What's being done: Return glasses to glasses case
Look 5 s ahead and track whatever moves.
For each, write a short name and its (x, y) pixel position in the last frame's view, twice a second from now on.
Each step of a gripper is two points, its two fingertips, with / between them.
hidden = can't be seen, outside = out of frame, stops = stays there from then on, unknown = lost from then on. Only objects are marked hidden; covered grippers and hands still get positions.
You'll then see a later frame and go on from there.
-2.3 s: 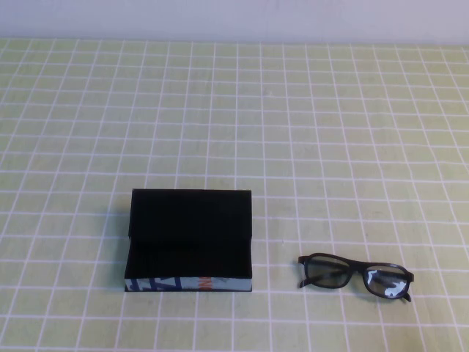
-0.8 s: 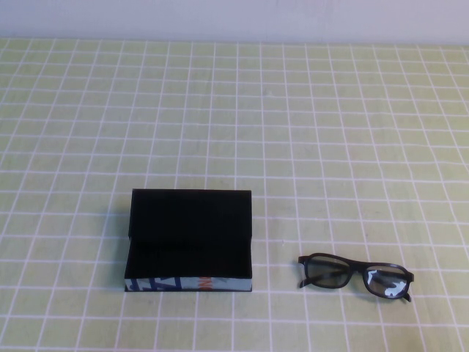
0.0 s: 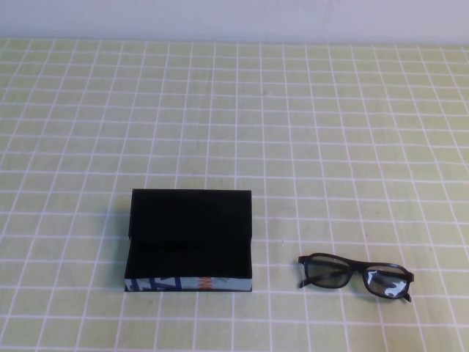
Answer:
black-framed glasses: (356, 276) (356, 276) (356, 276) (356, 276) (356, 276) (356, 276) (355, 274) (351, 269) (347, 263) (250, 237) (205, 247)
robot's right gripper: outside outside (421, 271)/(421, 271) (359, 271)/(359, 271) (363, 275)/(366, 264) (356, 273)/(360, 248) (356, 277)/(359, 253) (362, 277)/(363, 263) (363, 274)/(363, 272) (249, 228)/(248, 226) (207, 250)/(207, 248)

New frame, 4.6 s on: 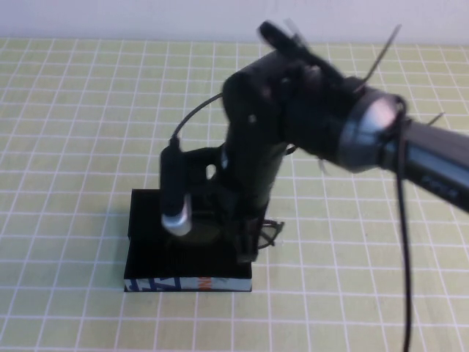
black-framed glasses: (226, 230) (199, 251) (188, 242) (186, 254) (185, 260) stops
robot's right gripper: (232, 232)/(231, 230) (207, 253)/(206, 251) (189, 240)/(189, 238) (187, 259)/(187, 257) (191, 264)/(191, 263) (193, 271)/(192, 252) (184, 251)/(184, 227) (226, 175)/(227, 173) (243, 163)/(243, 163) (239, 165)/(239, 165) (238, 164)/(238, 164)

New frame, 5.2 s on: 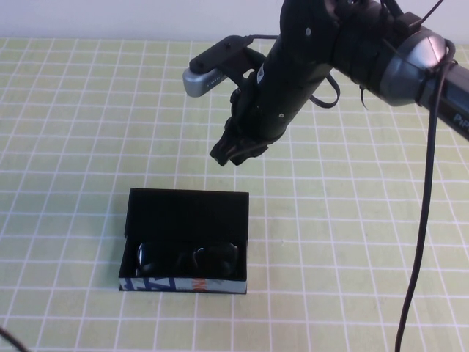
black-framed glasses: (187, 260) (187, 260) (187, 260) (193, 253) (194, 249) (194, 247) (194, 248) (194, 249) (194, 249) hidden hidden
black glasses case with patterned side: (185, 241) (185, 241) (185, 241) (191, 234) (192, 231) (193, 228) (193, 230) (193, 231) (191, 239) (188, 251) (188, 251)
robot's left gripper: outside (105, 291)/(105, 291) (147, 291)/(147, 291) (169, 292)/(169, 292) (178, 291)/(178, 291) (171, 276)/(171, 276) (171, 276)/(171, 276) (169, 277)/(169, 277) (168, 277)/(168, 277) (145, 273)/(145, 273) (60, 177)/(60, 177)
robot's right gripper: (234, 158)/(234, 158) (234, 159)/(234, 159) (228, 148)/(228, 148) (218, 151)/(218, 151) (218, 151)/(218, 151) (215, 152)/(215, 152) (218, 184)/(218, 184) (196, 181)/(196, 181) (187, 201)/(187, 201) (193, 256)/(193, 256) (192, 212)/(192, 212)

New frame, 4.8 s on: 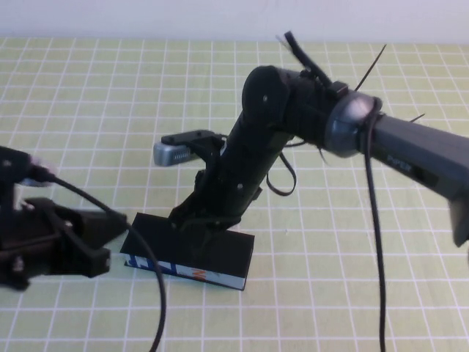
robot's left gripper: (124, 222)/(124, 222) outside outside outside outside outside outside outside outside outside outside
robot's right gripper: (192, 247)/(192, 247) (236, 199)/(236, 199) (342, 270)/(342, 270) (374, 290)/(374, 290) (382, 282)/(382, 282) outside outside stops

